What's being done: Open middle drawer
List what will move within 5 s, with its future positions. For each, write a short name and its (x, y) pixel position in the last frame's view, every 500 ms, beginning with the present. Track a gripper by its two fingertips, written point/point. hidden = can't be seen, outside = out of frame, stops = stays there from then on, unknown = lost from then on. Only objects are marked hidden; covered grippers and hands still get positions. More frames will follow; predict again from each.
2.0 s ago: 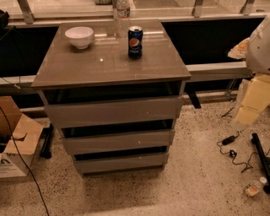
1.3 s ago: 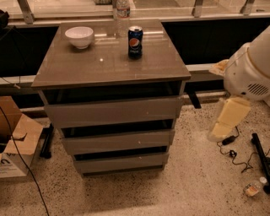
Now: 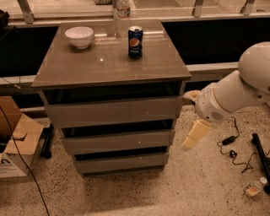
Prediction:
robot gripper: (184, 149)/(184, 96) (174, 150)/(177, 102) (164, 152)/(169, 107) (155, 153)/(163, 113) (152, 154)/(162, 118) (149, 155)/(161, 121) (143, 157)/(156, 125) (140, 154)/(153, 126) (138, 152)/(149, 127) (138, 148)/(146, 130) (139, 146)/(143, 136)

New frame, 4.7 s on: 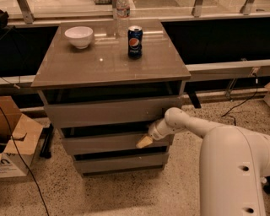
grey wooden drawer: (119, 140) (119, 142) (119, 145) (119, 146) (119, 146) (119, 148) (119, 151) (119, 153) (119, 154) stops
robot gripper: (138, 146)/(146, 131) (140, 146)/(144, 137) (141, 155)/(144, 138) (142, 164)/(144, 137) (143, 165)/(145, 138) (144, 160)/(145, 146) (145, 160)/(146, 151) (144, 168)/(145, 151) (143, 175)/(146, 146) (146, 182)/(149, 148) (147, 186)/(150, 150)

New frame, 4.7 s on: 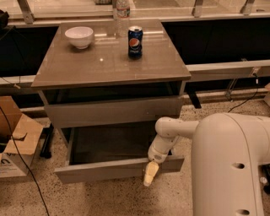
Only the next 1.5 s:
grey wooden drawer: (119, 154) (120, 156) (120, 158) (120, 160)
robot gripper: (147, 185)/(150, 148) (147, 187)/(150, 151) (147, 190)/(150, 153) (147, 191)/(150, 154)

